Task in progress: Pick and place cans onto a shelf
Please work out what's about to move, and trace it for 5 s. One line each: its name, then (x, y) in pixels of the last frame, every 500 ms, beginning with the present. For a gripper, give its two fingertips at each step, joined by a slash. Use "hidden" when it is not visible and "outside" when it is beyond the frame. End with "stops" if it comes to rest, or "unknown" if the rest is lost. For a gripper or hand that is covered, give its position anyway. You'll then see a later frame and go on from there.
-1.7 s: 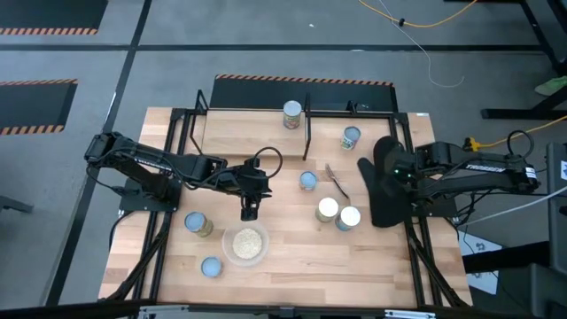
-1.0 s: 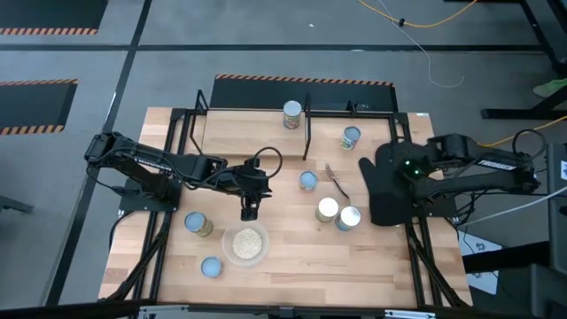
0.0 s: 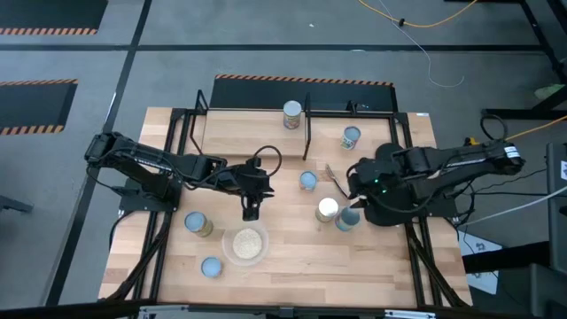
green-labelled can: (326, 210) (326, 210) (326, 210) (326, 210) (326, 210) (326, 210) (325, 209) (323, 207) (322, 207) (324, 206) (323, 198)
robot's left gripper: (275, 191)/(275, 195) (301, 185)/(300, 189) (323, 194)/(322, 204) (342, 207)/(340, 216) (332, 213)/(330, 221) (325, 210)/(323, 218) (323, 210)/(322, 216) (322, 213)/(322, 213) (322, 213)/(322, 213) (326, 213)/(326, 213) (326, 209)/(326, 209)
robot's right gripper: (351, 208)/(350, 200) (351, 209)/(349, 200) (355, 209)/(354, 201) (365, 205)/(363, 197) (369, 199)/(367, 190) stops

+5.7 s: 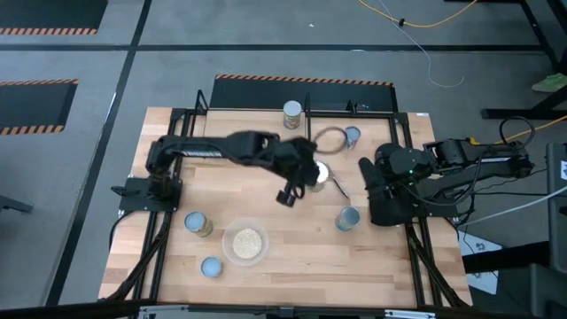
green-labelled can: (317, 176) (303, 164) (290, 152) (290, 142) stops
robot's left gripper: (314, 180)/(314, 180) (294, 153)/(294, 153) (288, 152)/(288, 152) (288, 143)/(288, 143) (287, 139)/(287, 139) (287, 139)/(287, 139) (289, 139)/(287, 141) (293, 138)/(291, 141) (289, 134)/(288, 137) (280, 173)/(280, 176) (282, 203)/(282, 206)
robot's right gripper: (369, 199)/(366, 190) (368, 199)/(366, 190) (368, 199)/(366, 190) (366, 198)/(364, 190) (363, 198)/(360, 189) (362, 197)/(359, 188) (362, 197)/(359, 189) (362, 197)/(359, 189) (362, 197)/(359, 189) (359, 199)/(357, 190) (350, 205)/(348, 196)

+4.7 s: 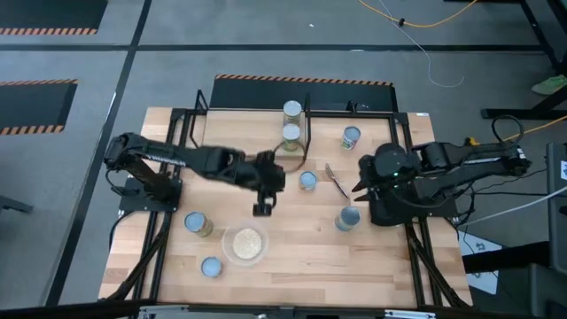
teal-labelled can: (347, 219) (347, 219) (347, 219) (343, 220) (337, 221) (295, 202) (268, 183) stops
robot's left gripper: (284, 188)/(283, 191) (280, 208)/(280, 211) (278, 213)/(278, 216) (278, 213)/(278, 216) (278, 211)/(279, 214) (277, 207)/(277, 210) (260, 203)/(260, 205) (257, 201)/(257, 204) (257, 201)/(257, 204) (257, 201)/(258, 204) (262, 204)/(262, 206)
robot's right gripper: (355, 201)/(353, 192) (348, 207)/(346, 199) (345, 211)/(343, 204) (344, 211)/(343, 208) (337, 209)/(337, 209) (299, 190)/(299, 190) (272, 172)/(272, 172) (273, 169)/(273, 169) (271, 170)/(272, 168) (274, 168)/(275, 165) (316, 172)/(316, 169)

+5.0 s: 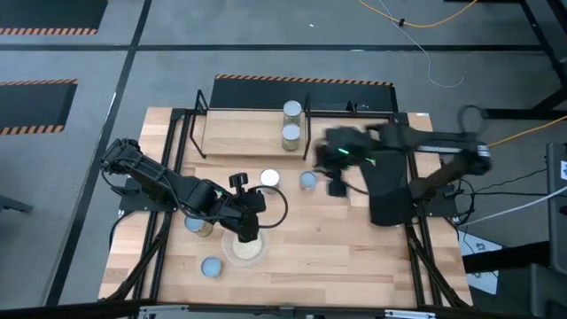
robot's left gripper: (262, 204)/(262, 206) (274, 191)/(275, 196) (280, 177)/(282, 185) (280, 181)/(282, 187) (274, 182)/(276, 189) (273, 183)/(274, 187) (273, 183)/(273, 183) (277, 174)/(277, 174) (260, 135)/(260, 135) (229, 116)/(229, 116) (228, 115)/(228, 115)
robot's right gripper: (316, 172)/(316, 169) (348, 184)/(347, 181) stops

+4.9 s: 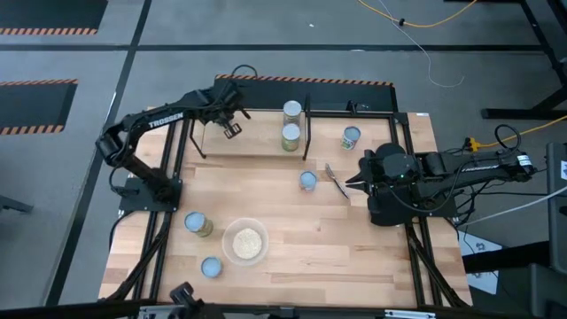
robot's left gripper: (227, 114)/(227, 114) (226, 115)/(226, 115) (226, 114)/(227, 116) (225, 113)/(227, 117) (225, 113)/(227, 116) (228, 110)/(231, 113) (264, 142)/(265, 146) (273, 165)/(274, 170) (274, 174)/(275, 179) stops
robot's right gripper: (346, 186)/(346, 183) (346, 186)/(346, 183) (346, 186)/(346, 183) (346, 186)/(346, 183) (346, 186)/(346, 183) (346, 186)/(346, 183) (346, 185)/(346, 182) (346, 178)/(347, 169) (354, 155)/(358, 144) (351, 148)/(355, 138) (351, 146)/(353, 140)

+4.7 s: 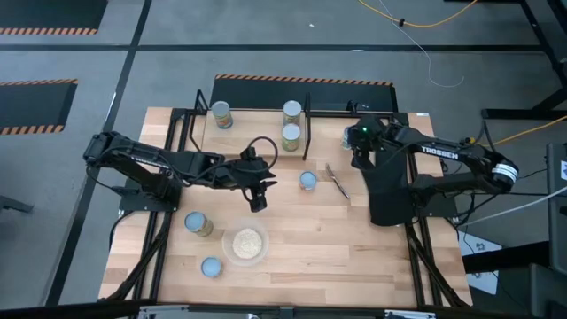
red-labelled can: (350, 138) (350, 138) hidden hidden (370, 128) (373, 126) (372, 125) (372, 125) hidden (351, 163) (328, 207)
robot's left gripper: (276, 176)/(277, 181) (276, 176)/(277, 181) (276, 176)/(277, 181) (276, 176)/(277, 181) (276, 176)/(277, 181) (276, 177)/(277, 182) (276, 177)/(277, 182) (276, 177)/(277, 182) (276, 177)/(277, 182) (276, 177)/(277, 182) (288, 193)/(287, 198)
robot's right gripper: (352, 149)/(354, 140) (352, 145)/(352, 142) (353, 145)/(353, 145) (356, 142)/(356, 141) (357, 123)/(364, 115) (364, 120)/(373, 116) (363, 127)/(372, 123) (369, 126)/(369, 125) (376, 130)/(376, 130) (353, 162)/(353, 162) (336, 209)/(336, 209)

